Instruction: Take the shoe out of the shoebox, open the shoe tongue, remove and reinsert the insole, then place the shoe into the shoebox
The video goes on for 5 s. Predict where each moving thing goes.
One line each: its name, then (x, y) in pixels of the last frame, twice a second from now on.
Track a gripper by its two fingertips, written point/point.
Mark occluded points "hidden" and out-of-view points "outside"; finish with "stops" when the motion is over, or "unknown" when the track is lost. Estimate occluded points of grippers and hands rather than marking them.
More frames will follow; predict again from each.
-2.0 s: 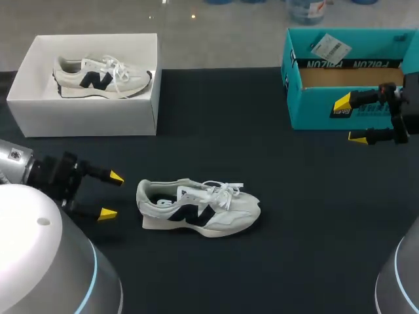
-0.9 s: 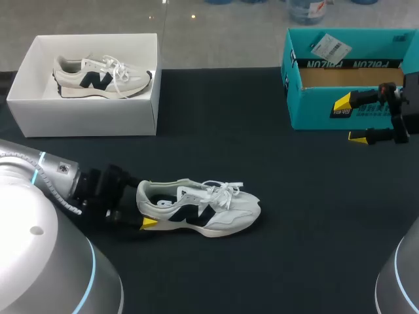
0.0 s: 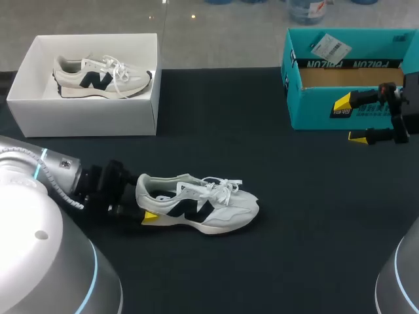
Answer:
robot's right gripper: (335, 109)/(348, 135) (289, 102)/(311, 127) (229, 122)/(260, 141) (208, 135)/(242, 151) (198, 148)/(233, 158) (175, 160)/(211, 164) (172, 164)/(207, 165) (171, 180)/(206, 177) (175, 196)/(206, 189) (193, 193)/(201, 191) (203, 194)/(204, 194)

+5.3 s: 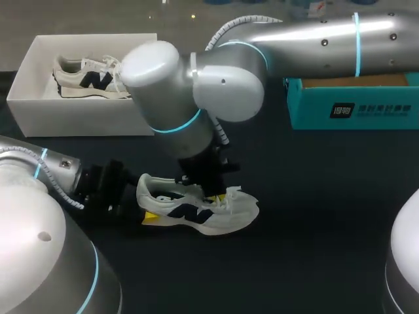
robot's right gripper: (220, 201)/(221, 201) (239, 204)/(240, 204) (245, 205)/(251, 205) (225, 194)/(258, 194) (193, 158)/(230, 156) (156, 164)/(193, 156) (154, 168)/(184, 148) (165, 158)/(171, 150) (171, 156)/(171, 156) (168, 163)/(168, 163) (175, 192)/(175, 192)

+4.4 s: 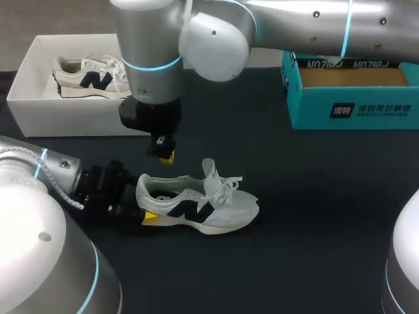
robot's right gripper: (168, 163)/(168, 163) (172, 189)/(172, 189) (182, 189)/(182, 189) (181, 198)/(181, 198) (186, 200)/(186, 200) (182, 196)/(182, 195) (177, 210)/(185, 191) (178, 208)/(182, 200) (176, 198)/(176, 198) (178, 185)/(178, 184) (192, 190)/(192, 189)

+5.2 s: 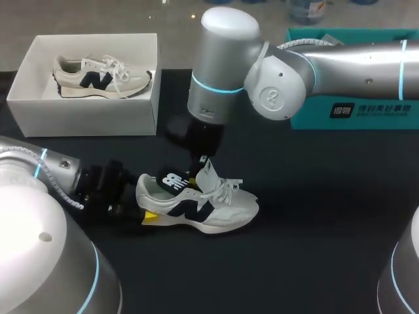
black insole with white logo: (199, 199) (189, 188) (185, 187) (181, 186) (177, 184) (171, 175) (159, 148) (161, 118) (167, 105) (173, 97) (186, 91)
robot's right gripper: (194, 184)/(194, 183) (181, 168)/(181, 168) (166, 164)/(167, 160) (169, 179)/(172, 166) (173, 181)/(175, 173) (170, 168)/(170, 167) (156, 138)/(156, 137) (159, 104)/(159, 103) (165, 102)/(165, 101) (166, 94)/(166, 93) (191, 87)/(191, 86)

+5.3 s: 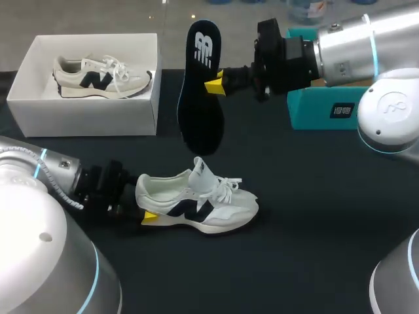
black insole with white logo: (201, 90) (244, 97) (276, 106) (265, 97) (267, 104) (275, 118) stops
robot's left gripper: (160, 193)/(157, 217) (160, 193)/(157, 217) (160, 193)/(157, 217) (160, 193)/(157, 217) (160, 193)/(157, 217) (160, 193)/(157, 217) (160, 193)/(157, 217) (160, 193)/(157, 217) (160, 193)/(157, 217) (154, 188)/(149, 215) (151, 187)/(144, 213)
robot's right gripper: (207, 87)/(207, 86) (248, 94)/(249, 94) (284, 101)/(284, 101) (268, 91)/(268, 91) (272, 99)/(272, 99) (281, 112)/(280, 111) stops

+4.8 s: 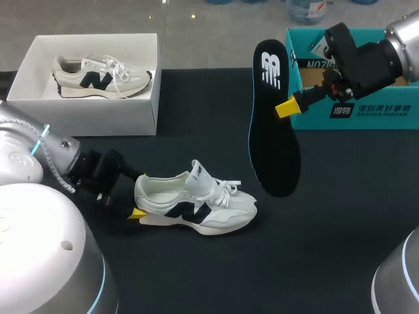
robot's left gripper: (151, 189)/(144, 216) (149, 185)/(143, 211) (144, 184)/(136, 211) (150, 180)/(145, 209) (150, 183)/(144, 212) (144, 175)/(138, 203) (139, 174)/(131, 203) (140, 175)/(131, 205) (140, 175)/(131, 205) (157, 165)/(150, 194) (184, 160)/(178, 186)

